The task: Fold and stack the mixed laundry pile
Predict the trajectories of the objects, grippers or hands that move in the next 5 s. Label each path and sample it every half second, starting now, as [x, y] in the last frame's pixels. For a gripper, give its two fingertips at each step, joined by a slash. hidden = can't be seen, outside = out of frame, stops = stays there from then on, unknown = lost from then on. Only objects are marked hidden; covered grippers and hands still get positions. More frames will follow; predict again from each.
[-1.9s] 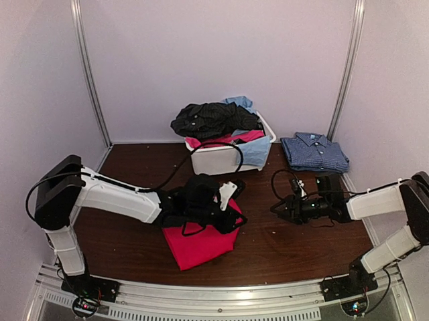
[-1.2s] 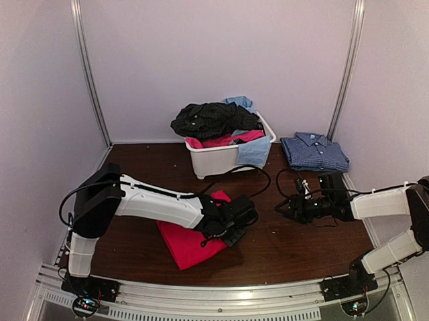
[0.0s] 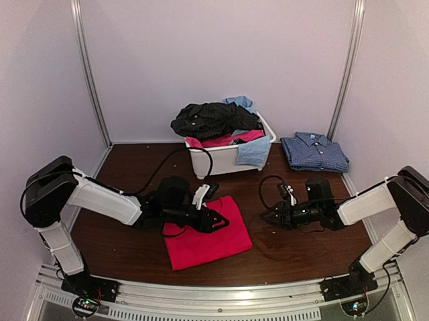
red t-shirt: [207, 233] [207, 233] [200, 237] [198, 238] [196, 236] [193, 233] [188, 228] [188, 228] [188, 228] [194, 229] [199, 230]
robot's left gripper: [221, 220]/[228, 223] [187, 217]/[196, 219] [171, 222]/[179, 221] [161, 200]/[174, 200] [165, 208]/[171, 209] [165, 202]/[165, 202] [158, 201]/[166, 200] [181, 207]/[191, 219] [215, 247]/[216, 261] [226, 250]/[226, 250] [238, 239]/[238, 239]
robot's right gripper: [260, 216]/[265, 221] [232, 221]/[236, 221] [218, 253]/[221, 251] [242, 205]/[248, 204] [239, 217]/[246, 216] [237, 206]/[237, 206] [239, 206]/[243, 205] [251, 212]/[257, 213] [252, 218]/[259, 221] [248, 217]/[256, 224] [236, 222]/[244, 232]

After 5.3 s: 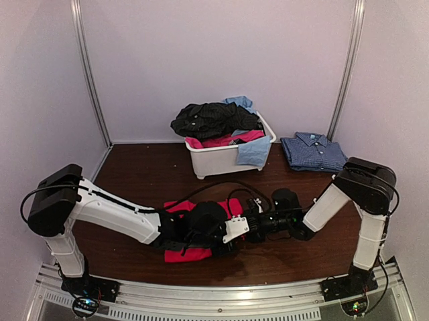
red t-shirt: [203, 230] [204, 230] [240, 223] [274, 217] [290, 202] [294, 187] [295, 177] [293, 166] [291, 151] [292, 142] [299, 138]
robot's left gripper: [241, 238]/[241, 239] [242, 243]/[242, 243] [237, 227]/[243, 254] [220, 213]/[230, 240] [215, 217]/[225, 244] [213, 213]/[224, 240] [212, 213]/[223, 240] [211, 214]/[222, 240] [210, 213]/[221, 239] [207, 212]/[219, 239] [206, 213]/[218, 239]
robot's right gripper: [228, 225]/[234, 234] [222, 220]/[224, 224] [242, 215]/[242, 215] [292, 216]/[293, 216] [304, 185]/[305, 185] [309, 177]/[309, 177] [304, 160]/[304, 160] [304, 153]/[304, 153] [297, 140]/[298, 140] [301, 130]/[301, 130] [311, 116]/[311, 116]

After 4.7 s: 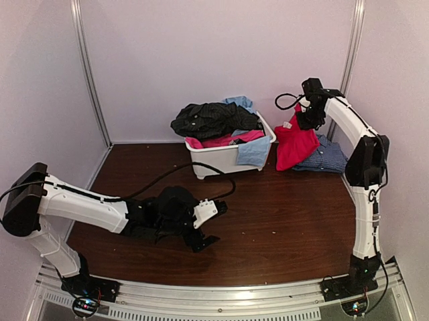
red t-shirt: [296, 141] [301, 135] [309, 136] [313, 142] [316, 145] stops
robot's right gripper: [306, 127]/[306, 127] [311, 116]/[312, 116] [320, 120]/[322, 120] [318, 131]/[321, 130] [327, 135]/[344, 132] [316, 131]/[327, 132] [301, 155]/[311, 161] [298, 154]/[308, 160] [293, 150]/[301, 156] [274, 153]/[279, 155] [295, 130]/[300, 131]

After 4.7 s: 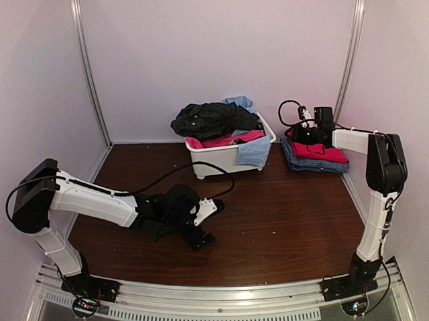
dark pinstriped shirt: [213, 120] [213, 120] [213, 120] [213, 120] [214, 120] [216, 120] [213, 112] [201, 88] [179, 88] [167, 100] [176, 101]
robot's left gripper: [201, 216]/[214, 239] [201, 216]/[214, 239] [190, 191]/[208, 211] [170, 109]/[194, 116] [186, 107]/[206, 116] [195, 122]/[208, 129] [200, 105]/[202, 106] [185, 42]/[187, 43] outside outside [176, 16]/[178, 18]
robot's right gripper: [285, 134]/[290, 136] [293, 148]/[300, 148] [297, 152]/[299, 152] [294, 127]/[315, 126] [308, 124]/[326, 129] [305, 133]/[322, 138] [304, 138]/[320, 143] [308, 133]/[323, 138] [301, 137]/[315, 142] [296, 138]/[310, 142] [294, 138]/[307, 143]

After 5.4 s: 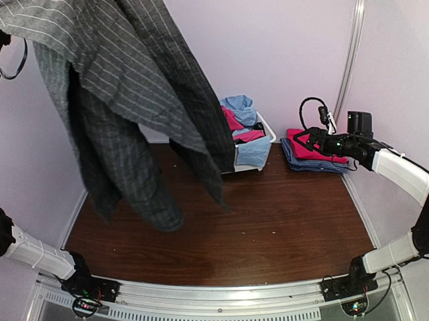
dark pinstriped shirt: [124, 94] [196, 163] [256, 220] [256, 220] [236, 218] [220, 216] [220, 213] [217, 192] [216, 194] [223, 213] [223, 213]
robot's left gripper: outside [229, 51]/[231, 53] [244, 174]/[254, 202] [198, 185]/[215, 198] [186, 204]/[187, 204] [142, 191]/[161, 194] [157, 204]/[166, 204] [159, 168]/[159, 168] [130, 204]/[149, 205] [136, 209]/[157, 208] [131, 211]/[152, 207]
robot's right gripper: [293, 137]/[305, 142] [296, 136]/[308, 141] [316, 141]/[330, 148] [276, 197]/[290, 197] [262, 209]/[275, 209] [261, 174]/[273, 174] [273, 192]/[280, 193] [281, 146]/[281, 146] [289, 204]/[305, 206] [266, 190]/[278, 191] [250, 198]/[261, 197]

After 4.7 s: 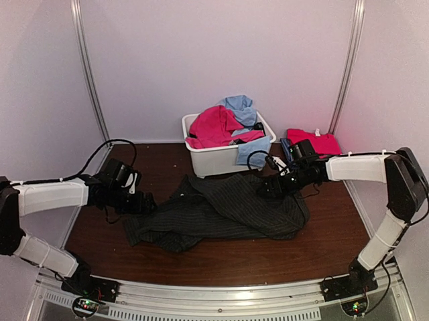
dark pinstriped shirt: [223, 213] [224, 211] [231, 196] [243, 200] [254, 199] [260, 197] [260, 197] [252, 188] [243, 199] [238, 207] [238, 207]
robot's left gripper: [135, 208]/[156, 207] [131, 213]/[152, 209] [129, 211]/[149, 206] [126, 223]/[147, 219] [146, 211]/[147, 211] [130, 173]/[146, 170] [153, 214]/[167, 218] [165, 189]/[166, 189] [186, 222]/[195, 244] [177, 227]/[187, 235] [186, 241]/[194, 245]
robot's right gripper: [257, 193]/[269, 192] [253, 200]/[257, 200] [270, 144]/[270, 144] [304, 155]/[304, 155] [311, 152]/[311, 152] [319, 146]/[319, 146] [318, 148]/[318, 148] [319, 132]/[319, 132] [327, 143]/[327, 143] [322, 173]/[322, 173] [322, 173]/[322, 173]

